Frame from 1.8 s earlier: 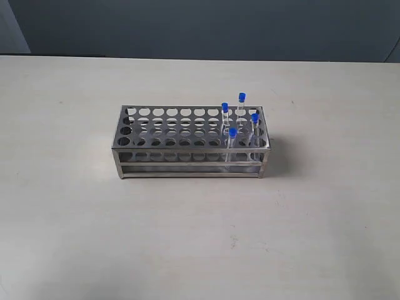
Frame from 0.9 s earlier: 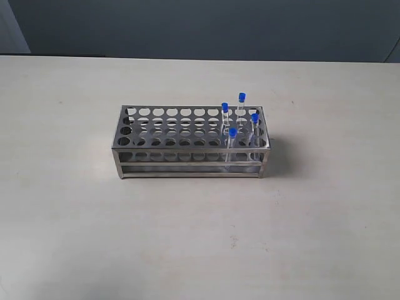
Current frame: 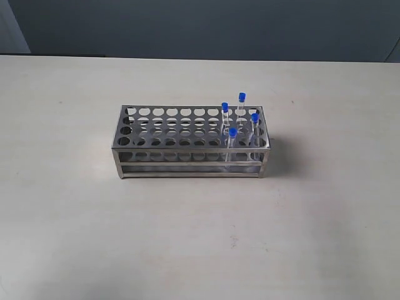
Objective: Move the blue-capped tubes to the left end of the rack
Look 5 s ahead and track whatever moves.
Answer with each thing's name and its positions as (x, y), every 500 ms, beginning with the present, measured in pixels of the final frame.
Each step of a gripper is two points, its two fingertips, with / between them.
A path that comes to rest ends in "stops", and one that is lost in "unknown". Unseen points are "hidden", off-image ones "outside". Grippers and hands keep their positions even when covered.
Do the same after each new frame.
blue-capped clear tube: (252, 137) (252, 137) (252, 137) (252, 137) (252, 137) (252, 137) (253, 135) (255, 132) (258, 120) (262, 101) (239, 80)
robot's right gripper: outside (352, 72)/(352, 72) (276, 86)/(278, 85) (242, 114)/(257, 107) (245, 115)/(258, 108) (242, 115)/(265, 103) (244, 123)/(266, 111) (248, 121)/(255, 117) (253, 97)/(261, 93) (259, 81)/(268, 76) (231, 63)/(239, 58)

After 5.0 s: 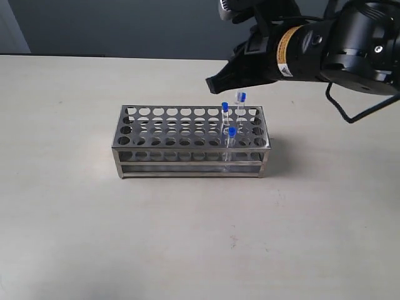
blue-capped clear tube: (239, 80) (163, 61) (135, 77) (130, 82) (131, 89) (132, 96) (131, 99) (129, 97) (127, 101) stops
robot's right gripper: (231, 63)/(239, 58) (161, 39)/(169, 34) (118, 53)/(125, 47) (113, 65)/(120, 59) (119, 77)/(126, 71) (111, 82)/(117, 75) (111, 79)/(118, 73) (103, 75)/(110, 68) (104, 83)/(110, 77) stops

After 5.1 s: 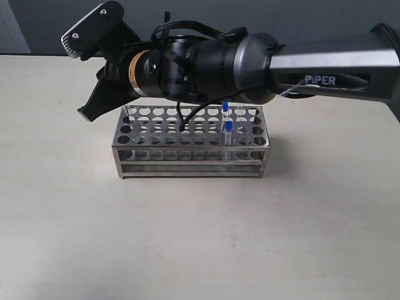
blue-capped clear tube: (126, 100) (126, 99) (127, 100) (131, 103) (132, 111) (133, 119) stops
robot's right gripper: (101, 82)/(107, 76) (104, 83)/(111, 77) (104, 83)/(111, 77) (110, 77)/(116, 71) (108, 83)/(114, 78) (112, 92)/(118, 87) (114, 95)/(121, 89) (114, 97)/(135, 82) (206, 83)/(227, 66) (251, 101)/(259, 97) (242, 126)/(249, 122)

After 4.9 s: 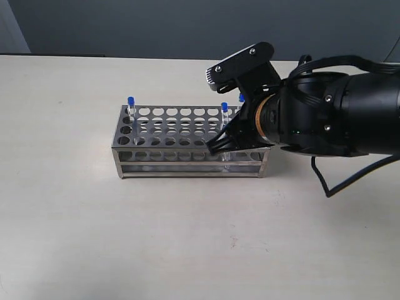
blue-capped clear tube: (226, 148) (226, 148) (226, 148) (226, 148) (227, 148) (229, 129) (210, 105) (159, 95) (130, 97) (127, 104) (132, 121)
robot's right gripper: (243, 124)/(250, 120) (221, 129)/(237, 120) (216, 139)/(236, 125) (210, 126)/(231, 115) (218, 128)/(226, 123) (220, 106)/(228, 102) (205, 85)/(214, 80) (152, 62)/(160, 57) (109, 71)/(117, 65) (112, 84)/(119, 78) (118, 95)/(125, 90)

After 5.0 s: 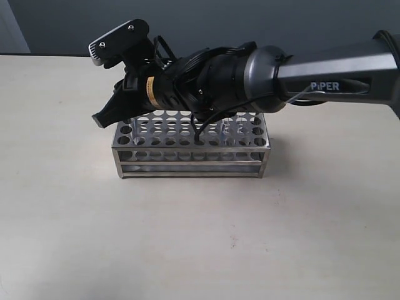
blue-capped clear tube: (224, 126) (224, 126) (224, 126) (224, 126) (224, 126) (224, 124) (185, 105) (148, 92) (122, 102) (124, 111) (128, 124)
robot's right gripper: (118, 95)/(125, 90) (114, 98)/(131, 85) (119, 73)/(143, 59) (227, 85)/(250, 70) (217, 104)/(237, 93) (220, 102)/(228, 98) (223, 68)/(231, 65) (135, 57)/(143, 53) (109, 70)/(116, 66) (112, 81)/(118, 76) (115, 95)/(121, 90)

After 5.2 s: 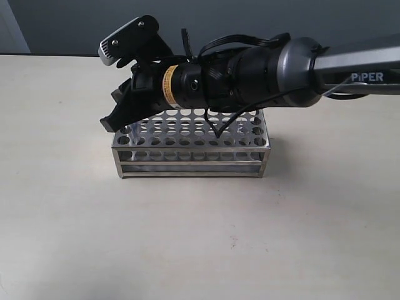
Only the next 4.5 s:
blue-capped clear tube: (240, 116) (240, 116) (240, 116) (240, 116) (240, 116) (239, 116) (237, 116) (236, 116) (241, 92) (221, 82)
robot's right gripper: (115, 97)/(121, 92) (116, 102)/(122, 97) (111, 105)/(129, 90) (213, 57)/(236, 44) (256, 82)/(279, 69) (243, 80)/(264, 71) (230, 94)/(250, 84) (231, 95)/(245, 89) (238, 63)/(244, 61) (215, 53)/(222, 50)

